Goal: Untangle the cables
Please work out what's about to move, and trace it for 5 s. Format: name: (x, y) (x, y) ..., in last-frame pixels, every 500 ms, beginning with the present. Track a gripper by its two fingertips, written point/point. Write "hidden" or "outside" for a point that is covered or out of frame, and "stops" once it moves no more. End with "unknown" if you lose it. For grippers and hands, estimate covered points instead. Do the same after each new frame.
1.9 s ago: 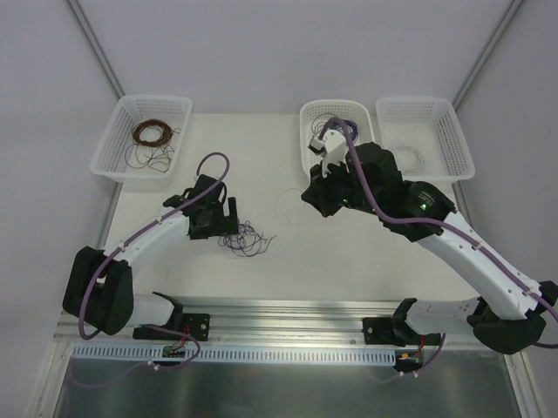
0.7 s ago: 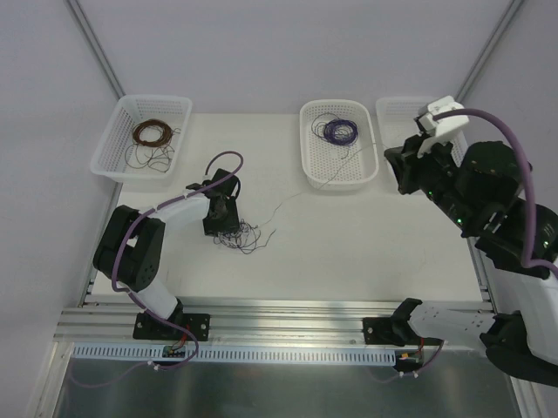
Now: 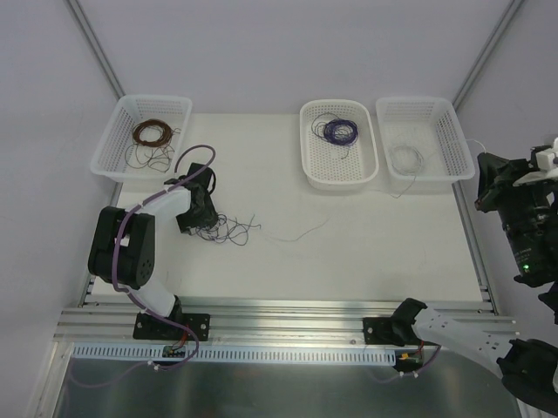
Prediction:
thin white cable: (366, 199) (368, 222) (370, 246) (370, 248) (377, 232) (402, 177) (404, 171) (407, 165) (409, 160) stops
thin white cable: (225, 230) (227, 231) (228, 232) (228, 232) (228, 232) (228, 232) (228, 232) (228, 232) (231, 233) (247, 239) (264, 244)
thin brown cable: (221, 230) (224, 231) (226, 232) (226, 233) (226, 233) (226, 233) (226, 233) (226, 233) (228, 233) (245, 240) (262, 246)
thin purple cable: (223, 230) (225, 231) (227, 232) (228, 233) (228, 233) (228, 233) (228, 233) (228, 233) (230, 233) (247, 240) (263, 246)
long purple cable: (225, 230) (227, 231) (229, 232) (229, 232) (229, 232) (229, 232) (229, 232) (229, 232) (232, 233) (248, 239) (265, 246)
short purple cable: (228, 230) (229, 231) (231, 232) (231, 232) (231, 232) (231, 232) (231, 232) (231, 232) (233, 233) (249, 239) (265, 246)
robot's left gripper: (191, 231)/(209, 226) (196, 229)/(211, 225) (205, 233)/(228, 228) (198, 224)/(227, 219) (185, 229)/(215, 227) (182, 230)/(213, 227) (183, 231)/(213, 229) (187, 235)/(217, 233) (201, 231)/(227, 225) (245, 247)/(258, 247) (245, 247)/(266, 246)
robot's right gripper: (484, 152)/(484, 152) (389, 203)/(390, 203) (363, 236)/(380, 234) (353, 244)/(367, 245) (359, 246)/(359, 246) (409, 149)/(409, 149) (430, 124)/(435, 125) (402, 138)/(431, 146) (348, 201)/(375, 203) (319, 241)/(343, 238) (305, 237)/(320, 234)

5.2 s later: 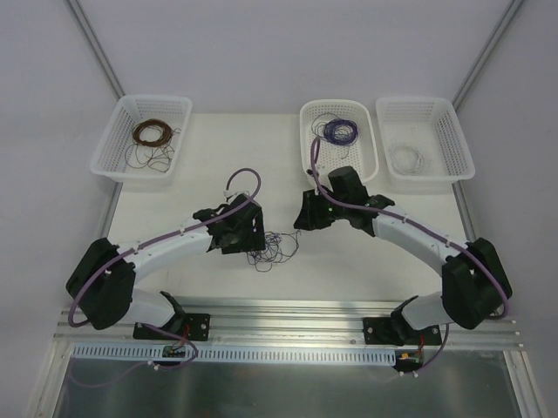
thin white cable: (272, 247) (272, 247) (272, 247) (271, 246) (271, 243) (287, 226) (330, 207) (379, 190) (391, 181) (401, 172) (408, 155)
thin brown cable: (269, 249) (269, 249) (269, 249) (268, 249) (265, 248) (264, 246) (264, 246) (263, 244) (261, 243) stops
thin purple cable: (271, 249) (271, 249) (271, 249) (269, 249) (267, 248) (266, 246) (266, 246) (265, 244) (262, 243) stops
long purple cable: (273, 249) (273, 249) (273, 249) (271, 248) (268, 248) (268, 245) (268, 245) (267, 243) (264, 243) stops
short purple cable: (273, 249) (273, 249) (273, 249) (272, 248) (269, 248) (269, 245) (269, 245) (268, 243) (265, 243) stops
robot's left gripper: (240, 249)/(263, 247) (245, 248)/(264, 247) (246, 248)/(264, 246) (246, 248)/(264, 246) (239, 247)/(256, 244) (238, 247)/(254, 243) (238, 246)/(253, 243) (236, 245)/(252, 241) (230, 242)/(245, 237) (223, 231)/(251, 223) (196, 212)/(227, 214)
robot's right gripper: (294, 225)/(300, 224) (281, 237)/(282, 236) (280, 233)/(283, 232) (276, 232)/(278, 231) (280, 229)/(280, 229) (317, 187)/(317, 187) (395, 166)/(395, 166) (447, 165)/(447, 165) (481, 177)/(481, 177) (416, 164)/(416, 164) (415, 113)/(415, 113)

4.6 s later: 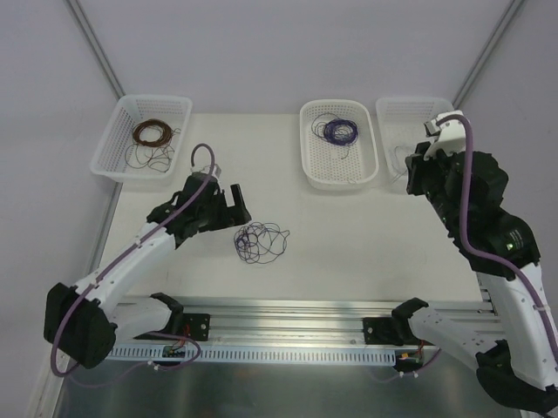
thin white cable: (402, 165) (410, 152) (418, 139) (413, 147) (411, 152) stops
thin brown cable: (257, 243) (257, 243) (257, 243) (257, 243) (257, 243) (257, 243) (257, 243) (257, 243) (257, 243) (255, 240) (238, 228)
thin purple cable: (259, 243) (259, 243) (259, 243) (259, 243) (259, 243) (259, 243) (259, 243) (259, 243) (260, 243) (259, 239) (275, 234)
long purple cable: (261, 242) (261, 242) (261, 242) (261, 242) (261, 242) (261, 242) (261, 242) (261, 242) (262, 242) (261, 238) (278, 234)
short purple cable: (262, 243) (262, 243) (262, 243) (262, 243) (262, 243) (262, 243) (262, 243) (262, 243) (263, 243) (262, 240) (280, 237)
robot's left gripper: (221, 222)/(250, 216) (188, 216)/(220, 217) (181, 218)/(214, 218) (184, 221)/(217, 222) (191, 224)/(223, 226) (203, 230)/(233, 232) (227, 252)/(246, 247) (239, 254)/(248, 252) (243, 252)/(244, 252) (245, 243)/(246, 243) (228, 220)/(229, 220)
robot's right gripper: (410, 157)/(410, 157) (426, 100)/(426, 100) (469, 46)/(469, 46) (430, 105)/(450, 112) (392, 132)/(418, 143) (301, 214)/(324, 213) (269, 231)/(289, 228) (265, 231)/(285, 227) (258, 231)/(277, 227) (256, 230)/(267, 228) (287, 229)/(287, 229)

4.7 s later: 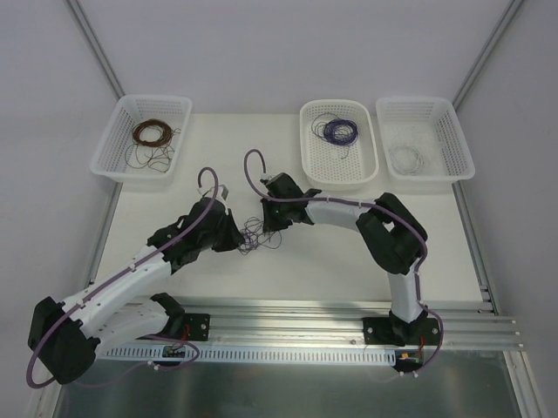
thin brown cable: (253, 237) (225, 220) (197, 203) (169, 186) (169, 161) (168, 122) (135, 155) (131, 157) stops
thin purple cable: (258, 235) (290, 233) (322, 231) (353, 228) (353, 233) (353, 233) (353, 234) (355, 236) (347, 241) (319, 248) (314, 246)
long purple cable: (260, 235) (293, 233) (326, 232) (359, 230) (359, 235) (359, 235) (359, 236) (361, 238) (355, 243) (330, 249) (327, 247)
short purple cable: (261, 237) (297, 237) (333, 237) (369, 238) (367, 242) (367, 242) (367, 242) (368, 244) (362, 247) (342, 256) (338, 258)
robot's left gripper: (243, 239)/(244, 239) (204, 214)/(205, 214) (156, 194)/(157, 194) (143, 169)/(144, 169) (164, 153)/(165, 153) (140, 99)/(141, 98) (117, 125)/(135, 117) (136, 159)/(166, 144) (191, 222)/(221, 217) (203, 234)/(230, 229) (248, 249)/(273, 251)
robot's right gripper: (265, 230)/(265, 230) (321, 225)/(321, 225) (366, 219)/(366, 219) (366, 220)/(367, 220) (340, 222)/(360, 223) (342, 224)/(368, 222) (345, 226)/(373, 224) (355, 227)/(384, 232) (311, 255)/(335, 252) (277, 263)/(298, 254) (316, 236)/(342, 232)

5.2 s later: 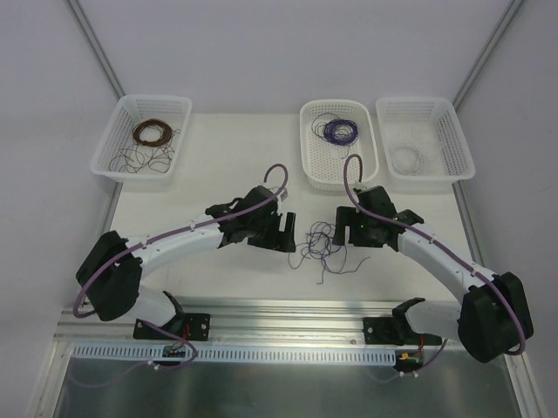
thin purple cable: (312, 246) (313, 245) (313, 240) (254, 191) (198, 171) (228, 171) (292, 152) (327, 133) (337, 165) stops
robot's left gripper: (272, 245)/(295, 249) (298, 256)/(304, 258) (301, 243)/(302, 243) (254, 184)/(255, 185) (181, 156)/(182, 156) (207, 159)/(209, 159) (278, 128)/(279, 129) (321, 116)/(334, 119) (295, 152)/(322, 160) (293, 231)/(318, 238) (307, 250)/(324, 252)
robot's right gripper: (333, 242)/(358, 243) (326, 245)/(347, 247) (330, 248)/(336, 249) (338, 248)/(338, 248) (343, 249)/(344, 249) (341, 225)/(361, 227) (353, 226)/(381, 227) (356, 233)/(384, 234) (353, 235)/(381, 237) (346, 245)/(373, 249) (347, 248)/(365, 251)

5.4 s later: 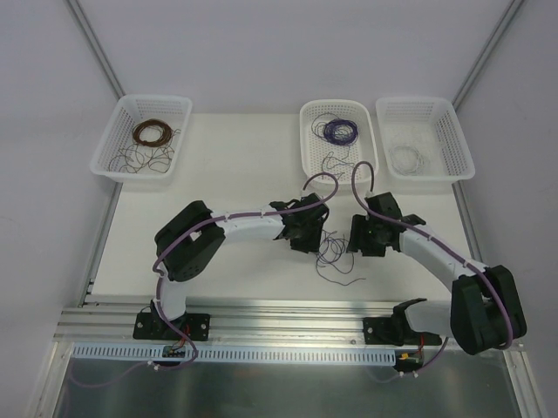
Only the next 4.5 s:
long purple cable: (333, 250) (333, 250) (330, 247) (330, 242) (335, 219) (335, 200) (336, 192) (348, 182) (371, 175) (417, 175)
short purple cable: (334, 265) (334, 265) (333, 264) (331, 260) (330, 260) (331, 260) (331, 260) (318, 254) (271, 235) (235, 224)
robot's left gripper: (309, 251)/(318, 253) (309, 249)/(315, 250) (305, 241)/(309, 241) (300, 234)/(304, 234) (280, 227)/(284, 226) (273, 236)/(290, 235) (305, 253)/(325, 254) (318, 255)/(322, 255) (252, 233)/(253, 232) (219, 228)/(221, 227)
robot's right gripper: (348, 250)/(362, 253) (343, 247)/(357, 248) (351, 246)/(351, 246) (354, 238)/(354, 238) (369, 189)/(369, 189) (363, 154)/(363, 154) (366, 137)/(366, 137) (382, 128)/(382, 128) (441, 126)/(441, 126) (471, 135)/(471, 135)

